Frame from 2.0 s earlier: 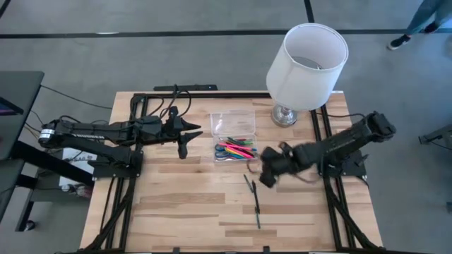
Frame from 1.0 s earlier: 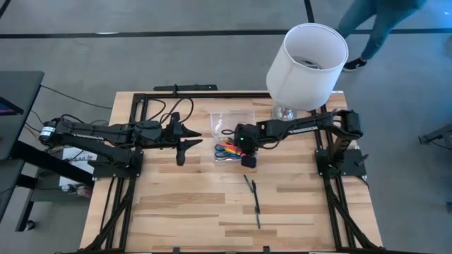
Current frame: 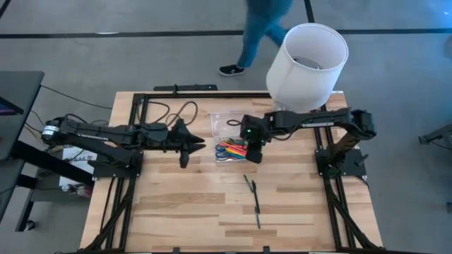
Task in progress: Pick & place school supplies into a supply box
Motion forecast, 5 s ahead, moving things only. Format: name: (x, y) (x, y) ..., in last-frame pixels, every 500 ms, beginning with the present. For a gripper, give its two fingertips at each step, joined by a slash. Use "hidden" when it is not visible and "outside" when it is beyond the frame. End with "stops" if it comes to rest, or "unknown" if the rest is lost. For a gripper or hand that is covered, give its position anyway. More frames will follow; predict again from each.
gray pen: (248, 183) (248, 183) (248, 183) (248, 183) (248, 184) (248, 184) (248, 184) (245, 185) (240, 185) (237, 185) hidden
robot's left gripper: (205, 141)/(206, 145) (227, 161)/(227, 165) (248, 170)/(246, 175) (250, 178)/(248, 182) (251, 181)/(248, 185) (251, 182)/(248, 186) (245, 182)/(243, 185) (239, 187)/(239, 189) (230, 190)/(231, 191) (224, 187)/(224, 189) (224, 187)/(224, 189)
robot's right gripper: (247, 149)/(248, 145) (264, 157)/(265, 152) (282, 169)/(283, 164) (287, 173)/(289, 168) (292, 176)/(294, 172) (291, 175)/(293, 171) stops

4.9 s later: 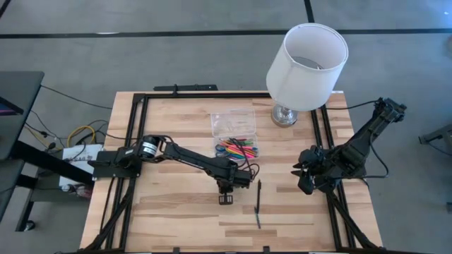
robot's left gripper: (224, 187)/(224, 189) (229, 180)/(229, 182) (235, 148)/(235, 150) (237, 138)/(236, 142) (232, 150)/(232, 155) (223, 163)/(223, 168) (185, 165)/(184, 171) (148, 198)/(143, 205) (160, 220)/(153, 224) (196, 168)/(193, 173) (189, 152)/(189, 156)
robot's right gripper: (292, 172)/(293, 168) (292, 172)/(293, 168) (290, 172)/(292, 167) (289, 172)/(291, 167) (285, 176)/(287, 172) (269, 194)/(271, 190) (259, 184)/(261, 181) (256, 180)/(258, 177) (258, 188)/(260, 185) (258, 184)/(260, 182) (253, 186)/(255, 185)

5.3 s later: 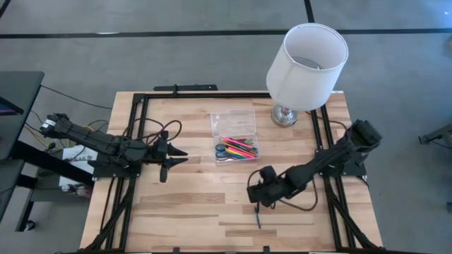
black pen: (258, 196) (258, 196) (258, 196) (258, 196) (258, 196) (261, 197) (262, 196) (262, 194) (256, 186) (245, 163) (240, 145)
robot's left gripper: (188, 155)/(188, 159) (188, 155)/(188, 159) (187, 156)/(187, 160) (187, 156)/(187, 160) (186, 156)/(187, 160) (186, 156)/(187, 160) (186, 153)/(187, 157) (185, 147)/(187, 150) stops
robot's right gripper: (257, 192)/(258, 191) (252, 200)/(255, 198) (254, 199)/(263, 197) (256, 195)/(263, 194) (259, 200)/(264, 198) (264, 199)/(265, 198) (264, 198)/(265, 197) (263, 193)/(263, 193) (255, 186)/(255, 186) (241, 170)/(241, 170) (238, 147)/(238, 146)

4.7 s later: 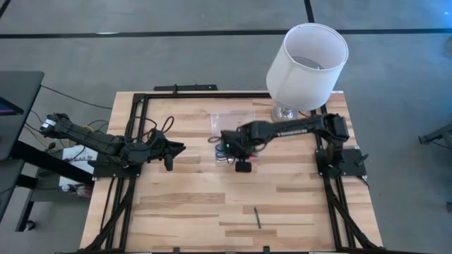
robot's left gripper: (185, 144)/(186, 147) (185, 144)/(186, 147) (189, 152)/(190, 155) (203, 162)/(203, 165) (227, 181)/(226, 186) (248, 193)/(246, 197) (254, 197)/(251, 200) (263, 203)/(260, 206) (263, 204)/(260, 207) (259, 211)/(256, 213) (260, 218)/(256, 221)
robot's right gripper: (238, 157)/(238, 157) (238, 146)/(239, 143) (237, 155)/(239, 149) (242, 151)/(243, 145) (263, 153)/(264, 148) (273, 161)/(273, 156) (283, 156)/(284, 150) (295, 143)/(294, 137) (295, 144)/(294, 139) (293, 150)/(291, 145) (293, 151)/(291, 146)

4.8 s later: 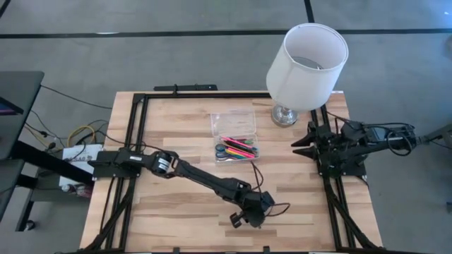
short green pencil: (257, 217) (264, 213) (272, 209) (284, 202) (293, 196) (301, 190) hidden hidden hidden hidden hidden
robot's left gripper: (262, 218)/(258, 220) (262, 217)/(259, 219) (261, 212)/(258, 214) (271, 194)/(270, 198) (259, 181)/(258, 186) (253, 171)/(253, 175) (249, 163)/(250, 167) (246, 167)/(247, 172) (241, 161)/(242, 166) (231, 152)/(233, 157) (236, 160)/(238, 166)
robot's right gripper: (292, 151)/(291, 146) (293, 151)/(291, 146) (293, 151)/(291, 146) (293, 164)/(291, 160) (295, 176)/(297, 173) (303, 183)/(306, 181) (307, 186)/(311, 183) (308, 187)/(312, 184) (307, 190)/(310, 188) (302, 198)/(304, 196) (297, 199)/(299, 197)

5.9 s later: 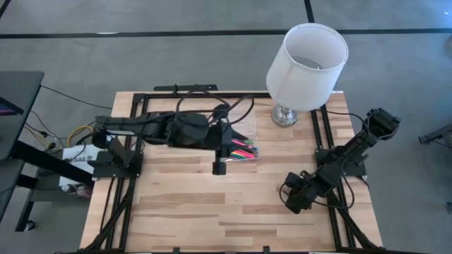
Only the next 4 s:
clear plastic supply box: (235, 136) (235, 136) (235, 136) (235, 136) (235, 136) (236, 137) (237, 139) (243, 152) (245, 157)
black pen: (239, 146) (239, 146) (239, 146) (239, 146) (239, 146) (239, 147) (240, 150) (243, 162) (244, 168)
short green pencil: hidden hidden (270, 180) (254, 161) (244, 145) (240, 147) hidden hidden hidden
blue-handled scissors: hidden (229, 153) (229, 153) (229, 153) (229, 153) (229, 154) (230, 156) (233, 167) (234, 171)
robot's left gripper: (248, 140)/(248, 146) (253, 139)/(252, 144) (219, 110)/(220, 114) (204, 116)/(206, 119) (198, 117)/(200, 120) (196, 120)/(198, 123) (196, 120)/(198, 122) (197, 121)/(199, 124) (215, 133)/(216, 135)
robot's right gripper: (288, 195)/(289, 195) (278, 189)/(278, 189) (269, 181)/(269, 181) (250, 159)/(250, 159) (241, 148)/(241, 148) (240, 152)/(241, 150) (242, 163)/(242, 160) (247, 177)/(247, 175) (248, 183)/(247, 181)

